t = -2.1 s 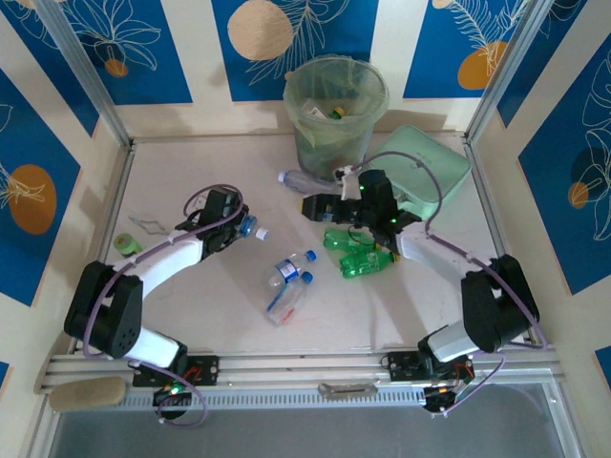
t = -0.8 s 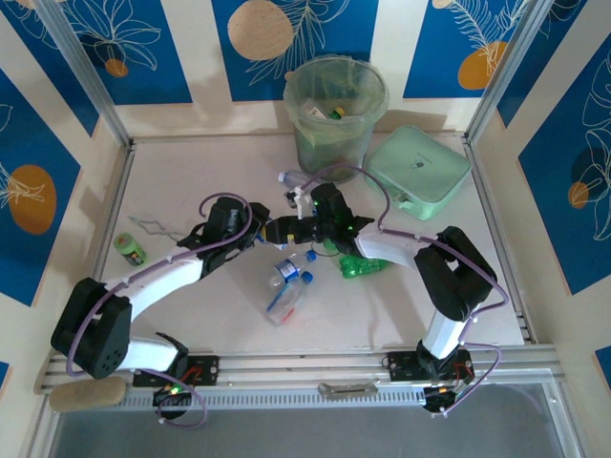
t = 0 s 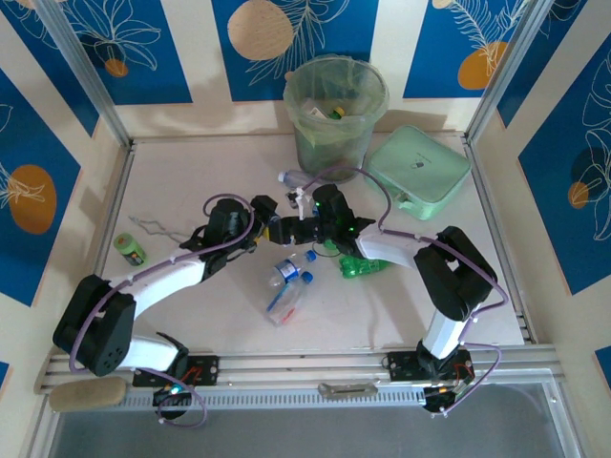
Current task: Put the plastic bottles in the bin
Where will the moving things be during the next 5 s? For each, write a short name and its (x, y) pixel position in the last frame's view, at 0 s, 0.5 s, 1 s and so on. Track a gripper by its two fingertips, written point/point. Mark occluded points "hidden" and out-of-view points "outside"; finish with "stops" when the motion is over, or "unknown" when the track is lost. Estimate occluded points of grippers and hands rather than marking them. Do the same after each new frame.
clear bottle with white cap and blue label: (268, 223) (275, 215) (314, 154) (340, 107) (347, 82) (341, 98) (336, 117) stops
robot's left gripper: (262, 231)/(274, 206) (241, 225)/(252, 200) (222, 232)/(241, 212) (248, 232)/(271, 219) (254, 235)/(280, 226) (254, 235)/(280, 227) (254, 234)/(279, 226) (252, 240)/(280, 236) (261, 257)/(289, 261) (263, 266)/(287, 274) (264, 266)/(287, 274)
robot's right gripper: (266, 233)/(277, 232) (274, 225)/(285, 224) (307, 185)/(321, 184) (348, 112)/(364, 114) (343, 90)/(358, 95) (339, 83)/(363, 91) (332, 85)/(360, 90) (329, 152)/(358, 151) (332, 195)/(358, 201) (326, 195)/(350, 204) (325, 187)/(349, 196)

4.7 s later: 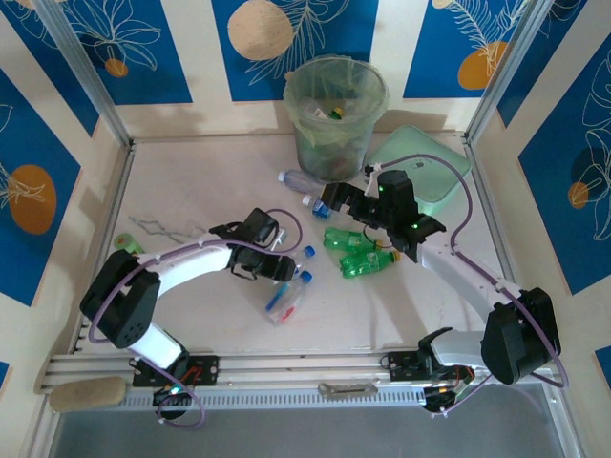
clear bottle with blue cap and blue label: (289, 265) (284, 262) (282, 257) (285, 239) (296, 210) (299, 211) (306, 209) (320, 200) (348, 147) (353, 79) (345, 88)
robot's left gripper: (265, 266)/(289, 273) (265, 265)/(288, 272) (269, 266)/(288, 271) (273, 248)/(289, 252) (288, 221)/(302, 226) (292, 224)/(305, 228) (288, 221)/(312, 228) (257, 222)/(284, 223) (253, 232)/(280, 229) (268, 244)/(293, 243) (266, 248)/(292, 248)
robot's right gripper: (325, 192)/(349, 202) (324, 188)/(348, 198) (324, 188)/(348, 198) (321, 191)/(344, 202) (296, 200)/(319, 206) (291, 201)/(308, 205) (293, 199)/(305, 202) (316, 192)/(329, 196) (347, 129)/(362, 133) (353, 60)/(368, 66) (340, 70)/(355, 76)

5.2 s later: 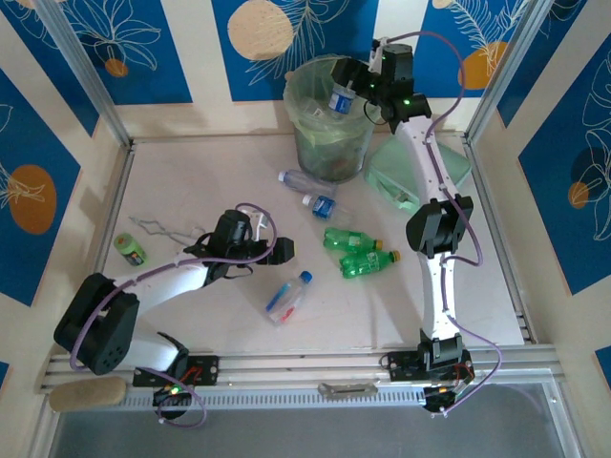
clear bottle with blue cap and blue label: (343, 95) (345, 112) stops
square clear bottle with red flower label: (288, 299) (288, 299) (288, 299) (288, 299) (288, 299) (289, 298) (294, 277) (302, 241) (310, 227) (317, 224) (324, 221)
robot's left gripper: (266, 247)/(292, 247) (265, 247)/(291, 247) (262, 260)/(289, 262) (266, 287)/(294, 298) (264, 306)/(291, 323) (272, 304)/(285, 313) (275, 294)/(288, 301) (295, 249)/(307, 252) (301, 242)/(312, 245) (295, 239)/(319, 244) (286, 233)/(313, 236)
robot's right gripper: (337, 69)/(358, 78) (336, 63)/(363, 71) (325, 136)/(354, 138) (323, 208)/(350, 214) (318, 212)/(344, 219) (317, 213)/(343, 221) (317, 212)/(342, 220) (303, 211)/(326, 220) (300, 217)/(318, 223) (300, 218)/(313, 222) (313, 211)/(325, 216)

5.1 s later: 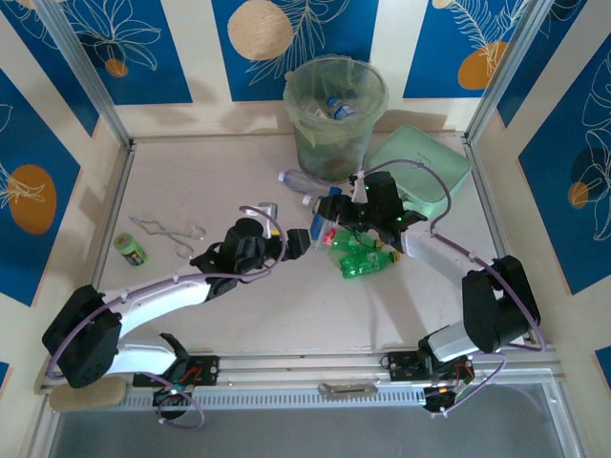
square clear bottle with red flower label: (326, 220) (337, 157) (349, 93) (343, 86) (333, 93) (327, 97) stops
robot's left gripper: (278, 232)/(306, 232) (254, 243)/(282, 235) (251, 246)/(280, 240) (241, 248)/(270, 242) (238, 252)/(268, 246) (238, 253)/(267, 247) (249, 248)/(278, 242) (250, 246)/(279, 239) (249, 245)/(277, 238) stops
robot's right gripper: (319, 208)/(331, 213) (348, 148)/(361, 152) (353, 64)/(367, 68) (337, 70)/(352, 76) (337, 69)/(358, 78) (342, 106)/(368, 112) (342, 205)/(369, 213) (354, 243)/(384, 260) (358, 253)/(381, 276) (357, 252)/(376, 275) (361, 259)/(376, 276)

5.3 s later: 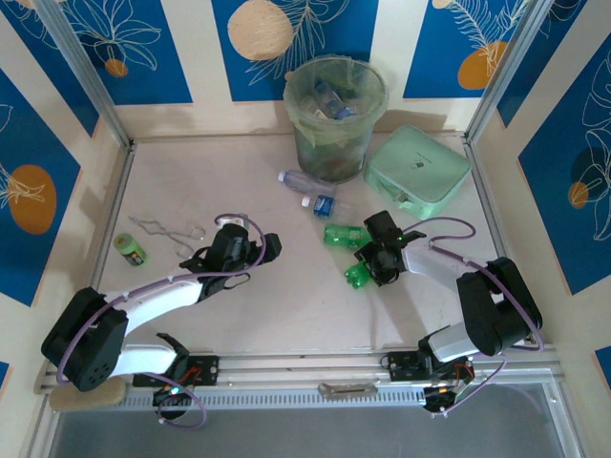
green bottle with yellow cap: (371, 266) (375, 251) (378, 172) (361, 100) (346, 80) (339, 94) (342, 105) (349, 108) stops
robot's left gripper: (245, 248)/(274, 240) (244, 249)/(273, 241) (238, 249)/(266, 239) (230, 248)/(258, 239) (218, 248)/(246, 238) (216, 249)/(244, 239) (216, 250)/(244, 240) (216, 250)/(245, 240) (230, 249)/(258, 239) (241, 244)/(268, 235) (243, 243)/(269, 233)
robot's right gripper: (363, 260)/(375, 275) (368, 245)/(381, 260) (368, 167)/(383, 178) (351, 84)/(366, 93) (333, 69)/(347, 79) (331, 78)/(351, 92) (337, 73)/(363, 88) (345, 91)/(375, 100) (334, 183)/(360, 189) (327, 227)/(357, 224) (328, 235)/(357, 226)

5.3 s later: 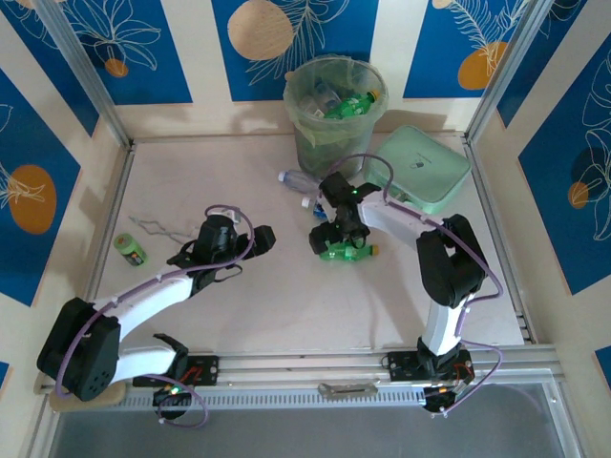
green bottle with yellow cap: (347, 250) (351, 263) (355, 269) (353, 262) (347, 250) (336, 213) (330, 134) (338, 73) (332, 63) (320, 73) (307, 82)
robot's left gripper: (243, 243)/(270, 233) (243, 243)/(270, 234) (243, 244)/(269, 235) (243, 244)/(269, 234) (243, 244)/(269, 234) (238, 245)/(264, 235) (230, 250)/(256, 240) stops
robot's right gripper: (322, 248)/(350, 236) (323, 266)/(352, 250) (331, 272)/(359, 256) (338, 268)/(362, 255) (341, 263)/(358, 255) (319, 195)/(336, 194) (329, 103)/(342, 109) (344, 48)/(355, 58) (344, 45)/(354, 57) (341, 50)/(356, 70) (346, 52)/(364, 72)

